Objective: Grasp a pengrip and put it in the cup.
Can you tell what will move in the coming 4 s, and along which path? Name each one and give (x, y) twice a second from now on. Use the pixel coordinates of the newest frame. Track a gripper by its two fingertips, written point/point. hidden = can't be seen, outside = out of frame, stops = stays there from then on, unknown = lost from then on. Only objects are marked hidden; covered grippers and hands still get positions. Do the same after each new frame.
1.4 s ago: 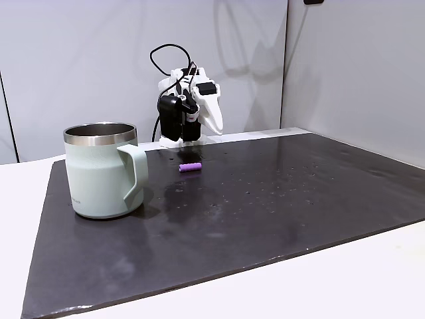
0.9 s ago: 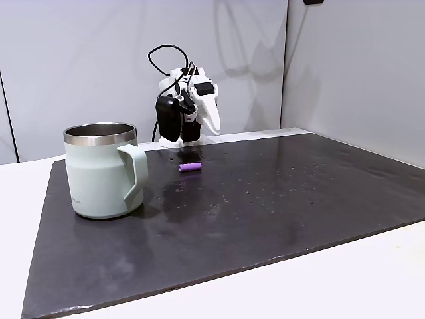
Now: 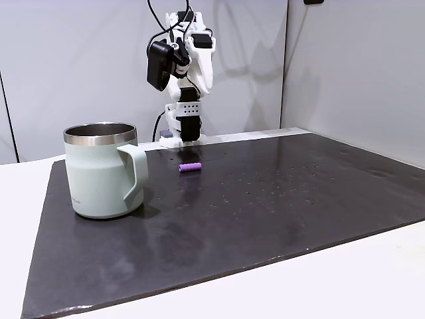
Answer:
purple pen grip: (190, 167) (190, 167) (190, 167) (188, 162) (187, 157) (185, 152) (175, 76) (138, 60) (110, 61)
robot gripper: (209, 89)/(207, 94) (208, 96)/(202, 100) (195, 138)/(189, 135) (192, 143)/(188, 141) (190, 149)/(187, 146) (188, 155)/(187, 152) (178, 77)/(178, 80) (140, 61)/(142, 65) (112, 63)/(114, 68)

